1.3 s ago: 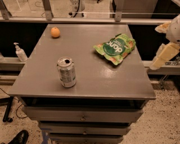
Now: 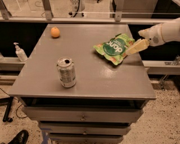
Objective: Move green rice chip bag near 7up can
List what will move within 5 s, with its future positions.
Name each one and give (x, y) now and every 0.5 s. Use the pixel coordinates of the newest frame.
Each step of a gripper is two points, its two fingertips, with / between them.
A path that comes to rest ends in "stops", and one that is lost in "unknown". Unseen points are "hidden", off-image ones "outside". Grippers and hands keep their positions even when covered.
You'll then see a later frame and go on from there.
green rice chip bag: (116, 48) (115, 48) (112, 47) (112, 47) (113, 46) (115, 44) (120, 38) (121, 34) (110, 34) (98, 37) (89, 44)
robot gripper: (126, 53)/(131, 48) (121, 53)/(126, 50) (118, 51)/(122, 49) (121, 47)/(124, 46) (124, 43)/(126, 43) (128, 38)/(129, 39) (132, 32)/(133, 33) (133, 28)/(134, 29) (122, 29)/(123, 30) (110, 33)/(111, 34) (100, 41)/(101, 42)

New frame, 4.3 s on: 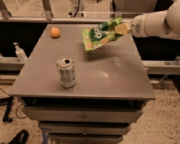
green rice chip bag: (102, 34) (92, 42) (82, 48) (75, 50) (69, 53) (68, 55) (67, 57) (69, 59) (70, 58) stops
robot gripper: (113, 30)/(114, 32) (103, 38)/(104, 39) (94, 45)/(95, 46) (88, 47)/(89, 48) (82, 50)/(83, 51) (81, 52)/(82, 53) (80, 53)/(81, 54) (79, 54)/(81, 55) (74, 55)/(79, 58) (92, 48)/(97, 49) (110, 40)/(114, 40)

